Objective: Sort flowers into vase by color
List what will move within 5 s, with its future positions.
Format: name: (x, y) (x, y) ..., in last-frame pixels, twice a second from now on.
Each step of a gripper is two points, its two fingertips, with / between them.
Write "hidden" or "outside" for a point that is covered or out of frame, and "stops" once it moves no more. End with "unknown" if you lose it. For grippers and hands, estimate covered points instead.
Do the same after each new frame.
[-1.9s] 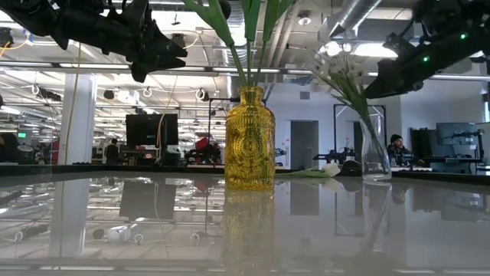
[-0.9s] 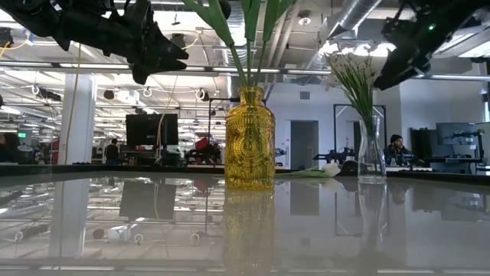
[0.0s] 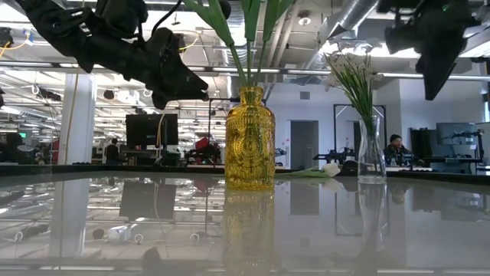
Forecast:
white tulip: hidden hidden hidden hidden (429, 92) (364, 86) (256, 77) (259, 81) (264, 81) (266, 81) (295, 143)
robot's left gripper: (205, 95)/(207, 88) (205, 75)/(204, 65) (187, 41)/(183, 24) (220, 20)/outside (251, 21)/outside (249, 78)/(255, 47) (247, 86)/(254, 53) (243, 99)/(249, 68) (251, 82)/(251, 81) (254, 83)/(254, 83) (265, 74)/(265, 74)
robot's right gripper: (435, 92)/(433, 100) outside/(479, 65) outside outside outside (327, 83)/(327, 83) (285, 82)/(285, 82) (282, 83)/(282, 83) (284, 79)/(284, 78) (287, 80)/(285, 74) (392, 77)/(366, 64)

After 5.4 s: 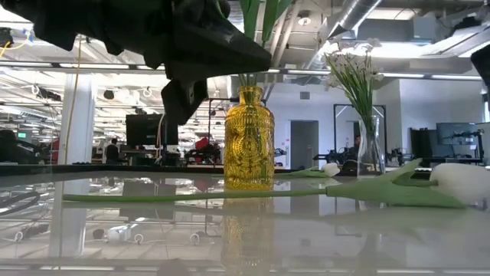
white tulip: (318, 192) (318, 192) (317, 192) (316, 149) (314, 42) hidden hidden hidden hidden hidden (430, 6)
robot's left gripper: (271, 64)/(271, 64) (269, 134)/(271, 131) (262, 201)/(265, 208) (250, 196)/(250, 197) (285, 58)/(285, 58) outside outside outside outside outside (280, 9)/outside
robot's right gripper: outside/(488, 88) outside/(486, 59) outside/(476, 64) outside outside outside/(412, 4) outside outside outside outside (416, 22)/(416, 22)

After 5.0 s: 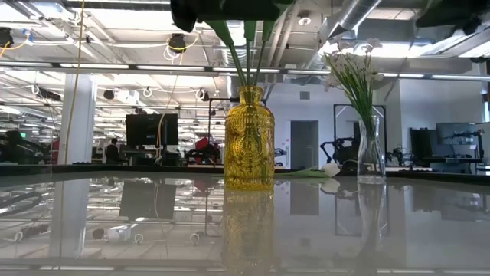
white tulip: (430, 6) (422, 22) (417, 25) (412, 29) (400, 39) (388, 47) (382, 41) (382, 37) (378, 52) (371, 88) (368, 99)
robot's left gripper: (280, 9)/outside (296, 29)/(310, 15) (306, 18)/outside (306, 20)/(321, 1) (308, 19)/outside (303, 31)/(316, 15) (300, 40)/(313, 27) (303, 47)/(315, 35) (301, 52)/(312, 40) (303, 51)/(314, 38) (266, 54)/(254, 19)
robot's right gripper: (416, 22)/(416, 22) (421, 24)/(421, 24) (413, 29)/(413, 30) (409, 36)/(409, 36) (396, 43)/(396, 43) (382, 61)/(382, 61) (379, 55)/(379, 56) (377, 46)/(377, 47) (375, 66)/(375, 66) (372, 74)/(376, 77) (400, 52)/(404, 59)

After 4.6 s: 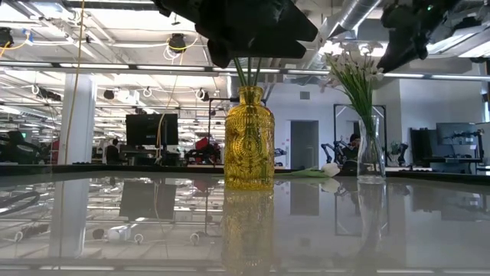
white tulip: (291, 174) (291, 174) (291, 174) (291, 174) (291, 174) (291, 174) (291, 174) (291, 174) (291, 174) (285, 172) (272, 140)
robot's left gripper: (305, 50)/(316, 36) (225, 51)/(203, 11) (169, 76)/(166, 77) (166, 141)/(167, 148) (193, 151)/(197, 155) (237, 173)/(242, 175) (250, 172)/(254, 174) (254, 169)/(256, 171) (239, 170)/(240, 172) (213, 181)/(214, 182) (210, 136)/(210, 136)
robot's right gripper: (376, 71)/(380, 75) (408, 52)/(411, 58) (427, 40)/(426, 51) (441, 66)/(435, 78) (428, 54)/(418, 67) (434, 52)/(422, 64) (437, 50)/(425, 63) (439, 51)/(426, 64) (443, 53)/(429, 66) (441, 55)/(429, 67) (447, 52)/(434, 66)

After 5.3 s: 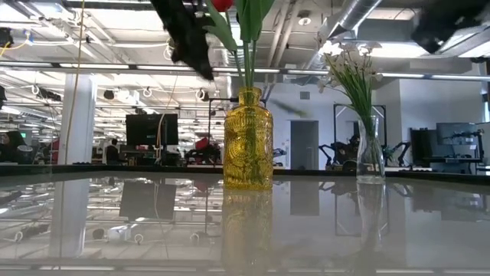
white tulip: (264, 98) hidden hidden hidden hidden hidden hidden hidden (387, 32) (388, 47) (384, 54)
robot's left gripper: (211, 86)/(211, 86) outside outside outside outside outside outside outside (200, 12)/(204, 7) (186, 21)/(189, 15) (188, 23)/(191, 17)
robot's right gripper: (437, 24)/(422, 43) outside outside outside outside outside (362, 5)/(361, 6) (398, 32)/(398, 32) (381, 68)/(381, 68) (378, 81)/(379, 81) (374, 86)/(375, 87)

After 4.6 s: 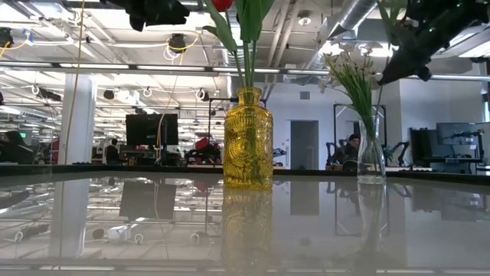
white tulip: (388, 49) (384, 55) (382, 61) (375, 101) (374, 106) stops
robot's left gripper: (186, 21)/(190, 15) (188, 23)/(191, 17) (188, 23)/(191, 16) (188, 23)/(191, 16) (188, 23)/(191, 16) (186, 31)/(187, 21) (162, 68)/(159, 57) (164, 39)/(157, 28) (180, 31)/(174, 21) (155, 39)/(148, 29) (126, 37)/(115, 26)
robot's right gripper: (378, 81)/(378, 82) (374, 87)/(374, 87) (371, 87)/(373, 90) (374, 88)/(379, 95) (387, 73)/(393, 83) (409, 67)/(414, 79) (407, 37)/(407, 57) (385, 40)/(380, 56) (379, 47)/(378, 48) (335, 84)/(335, 84) (356, 104)/(356, 104)

